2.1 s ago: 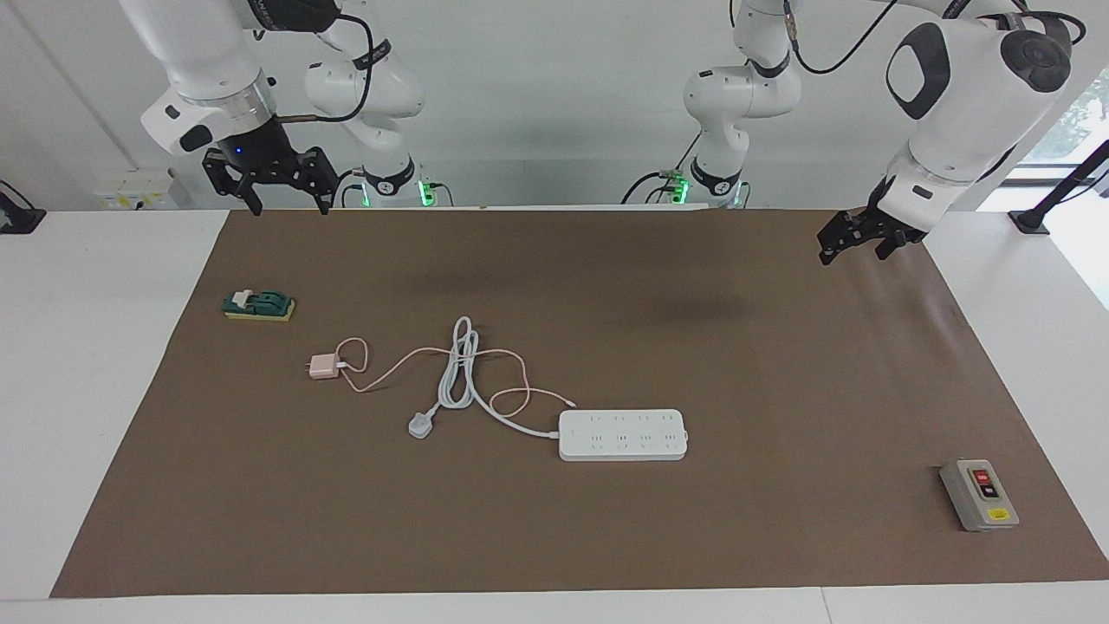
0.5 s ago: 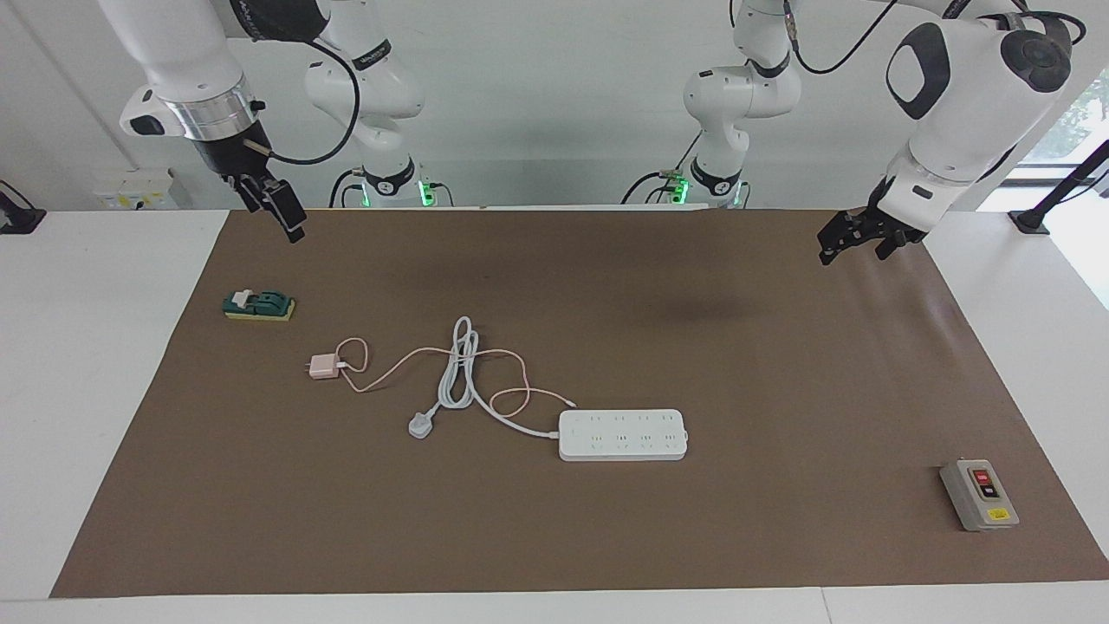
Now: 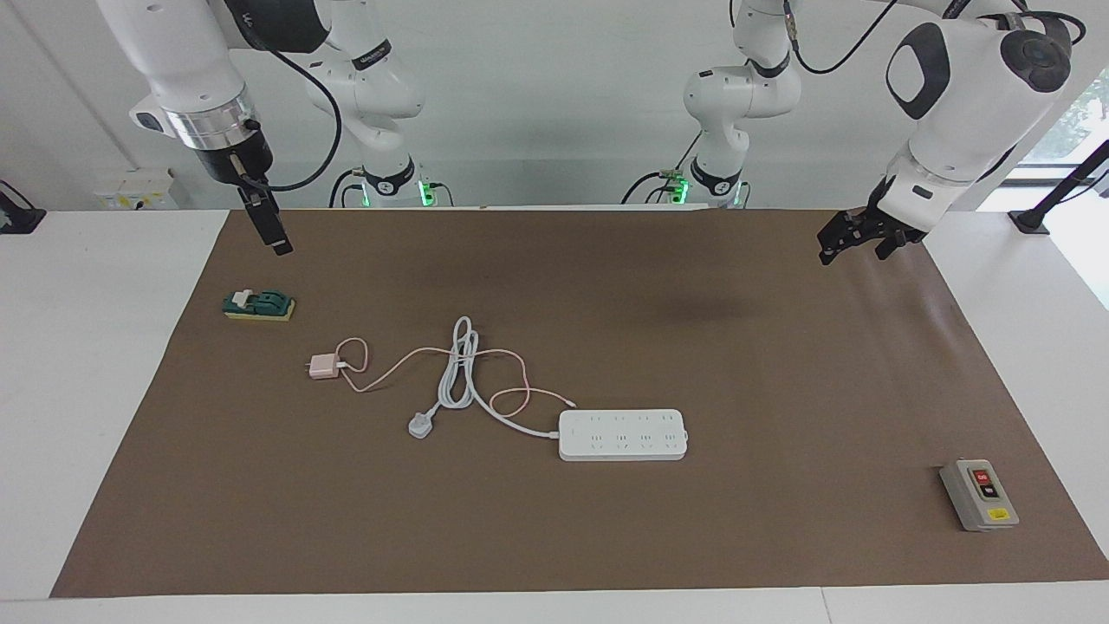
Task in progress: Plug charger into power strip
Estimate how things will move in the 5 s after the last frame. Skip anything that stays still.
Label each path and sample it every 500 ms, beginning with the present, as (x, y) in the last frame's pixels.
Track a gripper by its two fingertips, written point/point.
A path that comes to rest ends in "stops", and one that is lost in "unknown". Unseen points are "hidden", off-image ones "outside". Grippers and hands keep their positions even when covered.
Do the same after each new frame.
robot's right gripper: (270, 211)/(284, 250) (278, 224)/(277, 265) (282, 275)/(275, 320) (286, 319)/(284, 364) (287, 344)/(287, 385) (307, 340)/(311, 381) (316, 341)/(321, 382) stops

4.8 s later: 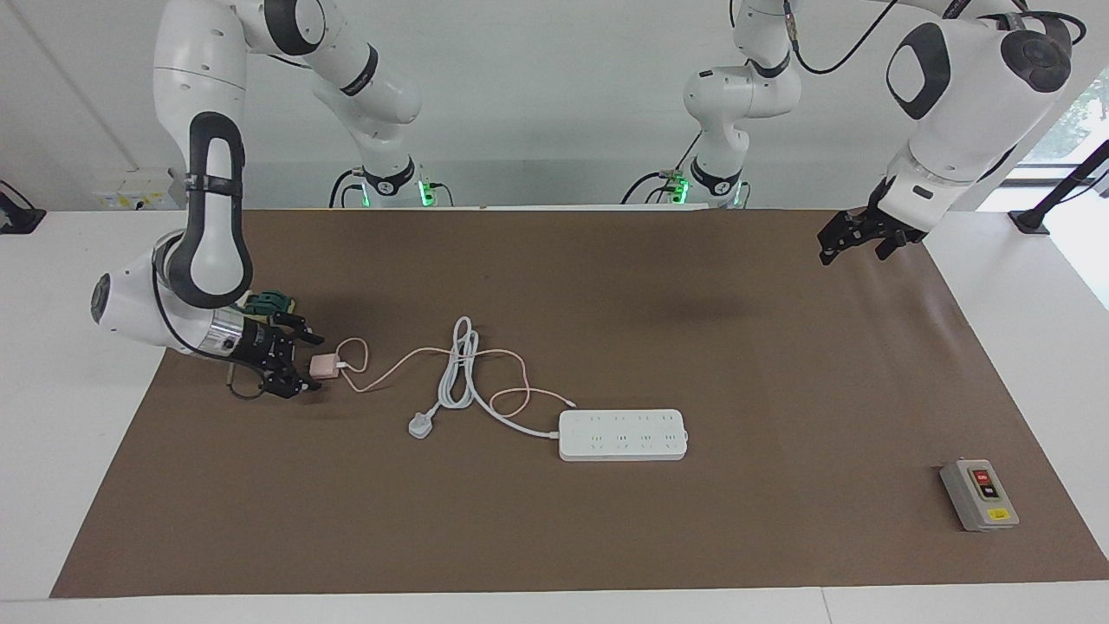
pink charger with cable: (322, 366) (322, 366) (322, 366) (325, 361) (321, 365) (330, 356) (405, 333) (512, 298) (586, 282) (594, 287) (594, 294)
robot's left gripper: (827, 259)/(879, 253) (827, 259)/(879, 253) (827, 259)/(879, 253) (827, 259)/(879, 253) (827, 259)/(879, 253) (827, 259)/(879, 253) (827, 259)/(879, 254) (827, 254)/(880, 249) (810, 246)/(840, 259) (785, 245)/(789, 272) (738, 258)/(727, 289)
robot's right gripper: (321, 345)/(319, 386) (322, 344)/(319, 386) (324, 345)/(321, 382) (325, 354)/(324, 375) (317, 362)/(316, 382) (328, 354)/(327, 374) (396, 329)/(395, 353) (506, 291)/(508, 316) (589, 273)/(592, 297) (584, 280)/(585, 305) (587, 286)/(586, 310)

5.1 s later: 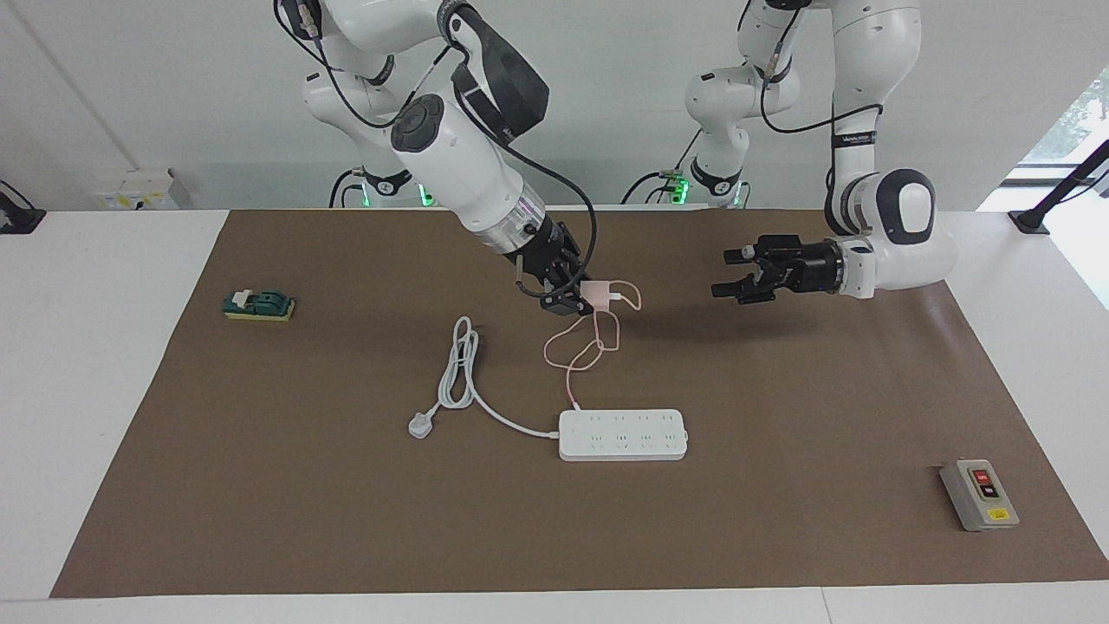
pink charger with cable: (594, 295) (619, 291) (619, 291) (622, 286) (622, 284) (620, 284) (620, 284) (620, 284) (629, 288) (653, 293) (670, 306)
robot's left gripper: (729, 259)/(718, 290) (680, 272)/(671, 302) (660, 272)/(654, 302) (649, 272)/(643, 300) (644, 273)/(640, 299) (632, 273)/(629, 297) (623, 277)/(622, 293) (620, 280)/(620, 290) (629, 283)/(628, 293) (653, 288)/(658, 298) (667, 298)/(680, 311)
robot's right gripper: (587, 287)/(587, 311) (614, 284)/(614, 307) (613, 284)/(613, 307) (614, 278)/(615, 301) (614, 277)/(615, 300) (613, 278)/(614, 301) (612, 278)/(614, 301) (612, 278)/(613, 300) (610, 268)/(611, 306) (606, 264)/(607, 309) (575, 268)/(581, 313)

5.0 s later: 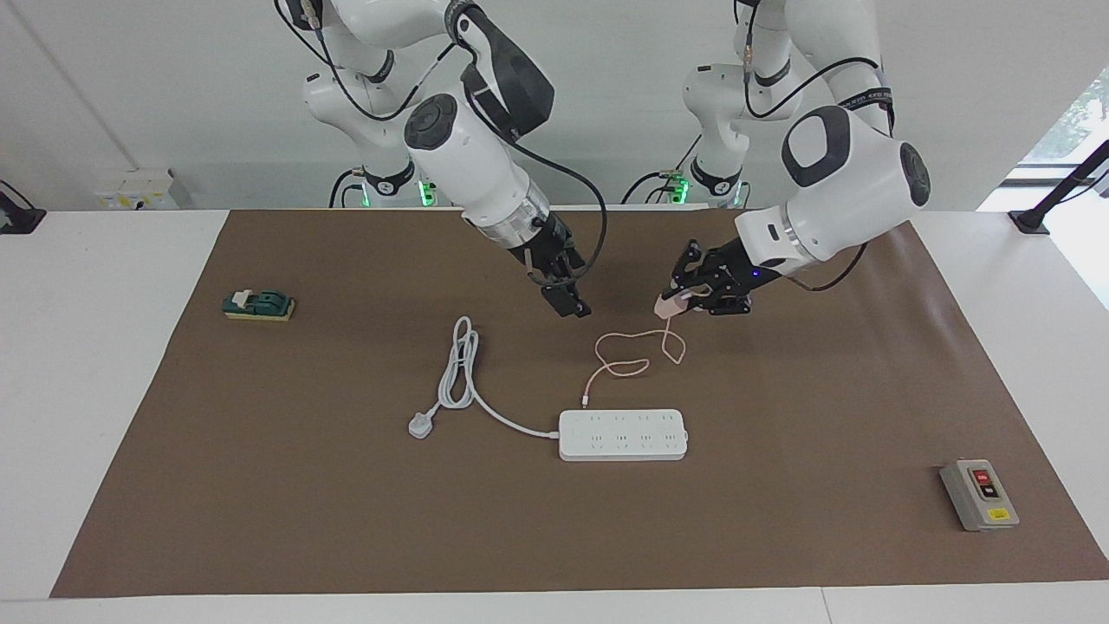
pink charger with cable: (671, 305) (664, 321) (669, 353) (668, 398) (674, 404) (669, 406) (673, 409) (679, 409) (671, 406) stops
robot's left gripper: (667, 296)/(680, 309) (662, 316)/(672, 331) (672, 347)/(678, 361) (672, 391)/(677, 407) (678, 397)/(684, 412) (672, 398)/(678, 413) (675, 402)/(682, 417) (681, 402)/(688, 417) (671, 399)/(680, 414) (658, 396)/(667, 411) (675, 397)/(683, 411)
robot's right gripper: (579, 268)/(584, 313) (499, 280)/(515, 319) (401, 274)/(432, 303) (311, 267)/(362, 278) (264, 260)/(321, 262) (242, 260)/(305, 263) (249, 258)/(311, 261) (250, 261)/(314, 258) stops

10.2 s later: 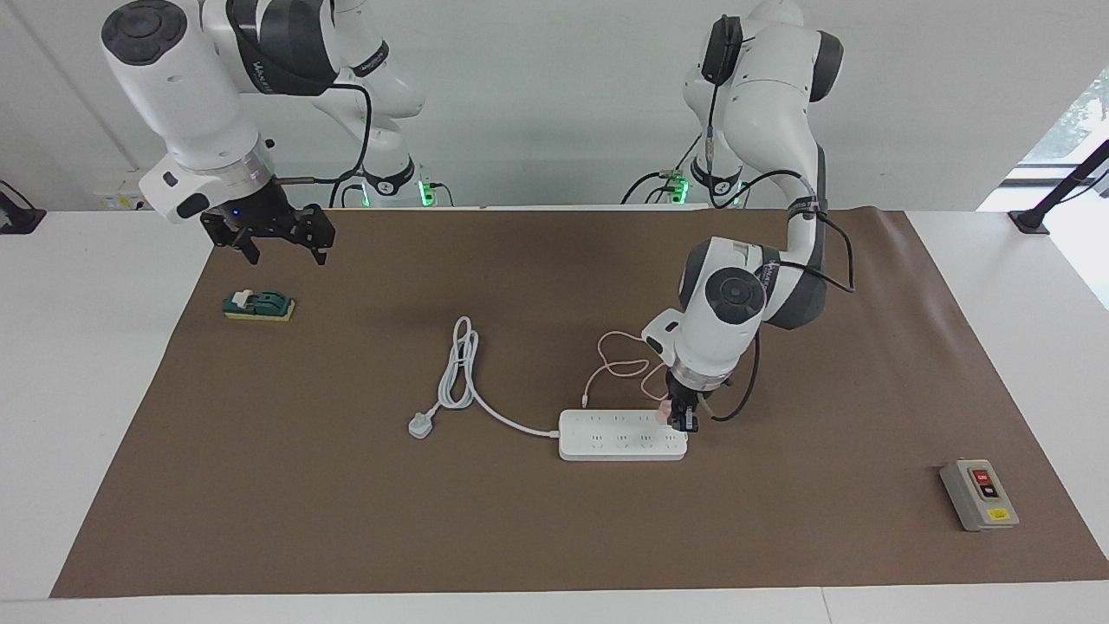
robot's left gripper: (672, 405)/(674, 421) (672, 405)/(674, 421) (673, 406)/(675, 423) (676, 400)/(684, 446) (661, 386)/(679, 432) (662, 354)/(688, 401) (711, 293)/(754, 334) (808, 279)/(862, 306) (850, 285)/(906, 286) (866, 252)/(921, 249) (878, 212)/(927, 206)

